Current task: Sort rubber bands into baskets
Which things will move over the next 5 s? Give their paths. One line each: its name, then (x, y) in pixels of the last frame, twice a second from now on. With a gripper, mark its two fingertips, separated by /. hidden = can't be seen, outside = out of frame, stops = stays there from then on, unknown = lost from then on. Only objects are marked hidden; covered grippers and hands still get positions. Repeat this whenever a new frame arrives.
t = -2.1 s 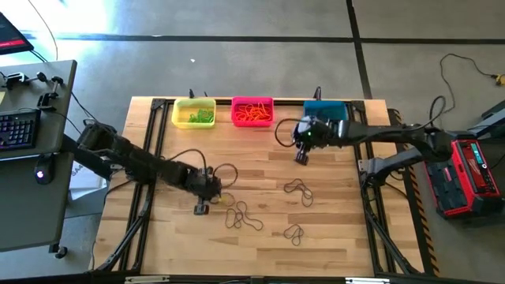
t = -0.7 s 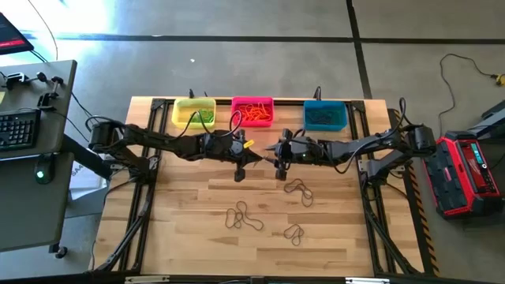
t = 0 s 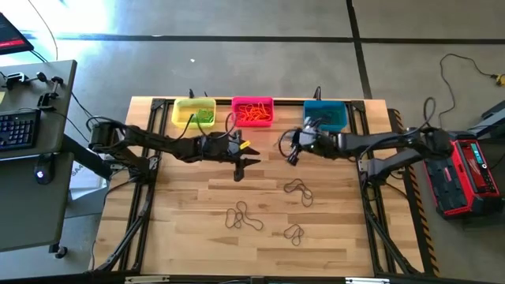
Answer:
black rubber band: (304, 131) (314, 124) (323, 118) stops
black rubber band: (297, 189) (297, 189) (297, 189) (297, 189) (297, 189) (297, 189) (297, 187) (297, 185) (302, 170) (310, 146) (318, 122)
robot's right gripper: (283, 137)/(283, 137) (320, 112)/(320, 112) (328, 113)/(329, 112) (321, 115)/(327, 109) (305, 168)/(307, 162) (302, 181)/(305, 175) (300, 182)/(304, 177) (304, 175)/(304, 175) (301, 148)/(301, 148) (319, 112)/(319, 112) (325, 101)/(325, 101)

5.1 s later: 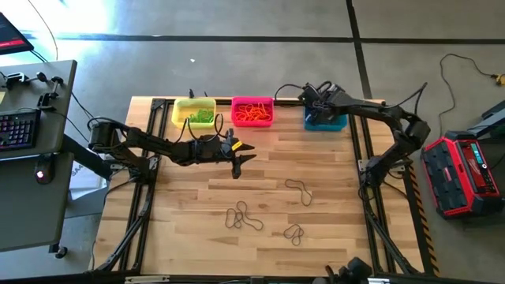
black rubber band: (300, 192) (300, 192) (300, 192) (300, 192) (300, 192) (300, 192) (300, 187) (299, 179) hidden (321, 119) (322, 118)
robot's left gripper: (255, 149)/(257, 155) (255, 146)/(256, 153) (254, 146)/(256, 153) (254, 146)/(256, 153) (254, 146)/(256, 153) (254, 147)/(256, 154) (254, 147)/(255, 154) (254, 147)/(255, 154) (253, 148)/(255, 154) (251, 150)/(253, 157) (247, 171)/(246, 177)
robot's right gripper: (324, 104)/(324, 104) (323, 115)/(326, 111) (299, 148)/(302, 141) (294, 188)/(297, 181) (293, 190)/(296, 179) (293, 187)/(294, 182) (296, 184)/(296, 184) (300, 161)/(300, 161) (320, 119)/(320, 119) (325, 99)/(325, 99) (324, 110)/(325, 110)

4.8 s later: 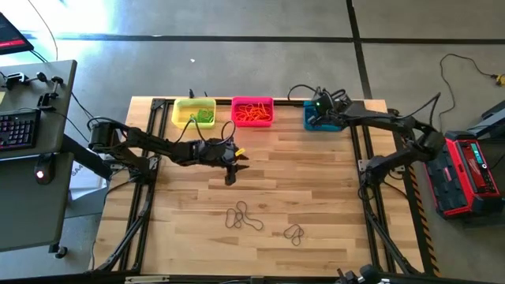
black rubber band: (249, 216) (249, 216) (249, 216) (249, 216) (249, 202) (249, 189) (255, 172) (261, 163) (265, 165) (288, 146) (313, 124)
robot's left gripper: (249, 159)/(250, 166) (240, 185)/(239, 191) (239, 196)/(237, 202) (242, 198)/(241, 202) (241, 196)/(241, 196) (247, 176)/(247, 176) (258, 164)/(258, 164) (262, 158)/(262, 158) (266, 151)/(266, 152) (265, 144)/(266, 151) (268, 146)/(269, 154)
robot's right gripper: (325, 109)/(325, 109) (318, 110)/(324, 106) (306, 114)/(314, 106) (303, 116)/(312, 109) (303, 119)/(308, 113) (290, 136)/(290, 135) (271, 164)/(272, 162) (258, 169)/(260, 159) (259, 159)/(259, 157) (272, 143)/(272, 143) (309, 103)/(309, 103)

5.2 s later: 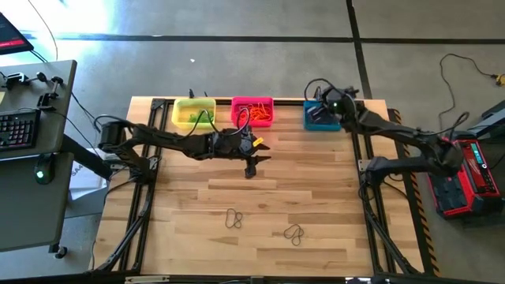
black rubber band: (234, 219) (234, 219) (234, 219) (234, 219) (234, 216) (235, 213) (239, 203) (257, 167) (268, 150) (268, 150) (283, 135)
robot's left gripper: (270, 149)/(271, 157) (272, 150)/(273, 158) (266, 169)/(265, 176) (235, 200)/(232, 207) (233, 206)/(231, 212) (232, 206)/(232, 207) (241, 188)/(241, 188) (260, 156)/(260, 156) (270, 143)/(270, 143) (271, 143)/(271, 143) (269, 132)/(270, 137)
robot's right gripper: (321, 95)/(321, 95) (328, 105)/(328, 104) (322, 109)/(330, 105) (315, 113)/(322, 109) (309, 118)/(316, 114) (308, 119)/(314, 115) (295, 132)/(295, 132) (287, 158)/(288, 156) (269, 159)/(273, 151) (262, 148)/(263, 147) (277, 135)/(277, 135)

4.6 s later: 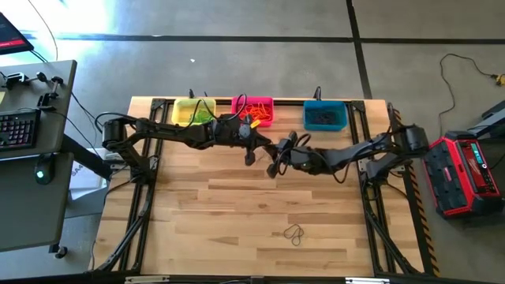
black rubber band: (268, 150) (287, 132) (312, 121) (322, 118) stops
robot's left gripper: (271, 141)/(271, 142) (269, 130)/(270, 137) (269, 131)/(270, 138) (263, 135)/(264, 142) (262, 137)/(263, 144) (262, 137)/(263, 145) (259, 137)/(260, 145) (259, 137)/(260, 145) (259, 138)/(260, 145) (259, 138)/(260, 146) (252, 141)/(253, 148)
robot's right gripper: (263, 147)/(264, 146) (282, 129)/(282, 129) (316, 104)/(316, 104) (333, 96)/(333, 96) (325, 101)/(325, 100) (313, 107)/(319, 104) (298, 170)/(299, 163) (300, 220)/(300, 213) (297, 230)/(298, 222) (297, 227)/(297, 227) (302, 191)/(302, 191)

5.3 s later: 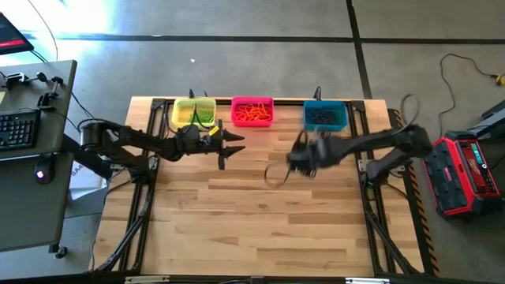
robot's left gripper: (246, 139)/(247, 147) (236, 137)/(237, 145) (235, 136)/(236, 144) stops
robot's right gripper: (310, 151)/(310, 151) (320, 115)/(320, 115) (327, 109)/(327, 109) (325, 113)/(327, 110) (306, 115)/(306, 115) (317, 115)/(317, 115) (316, 115)/(320, 111) (319, 118)/(320, 117) (321, 118)/(329, 115) (325, 118)/(332, 112) (315, 113)/(323, 111)

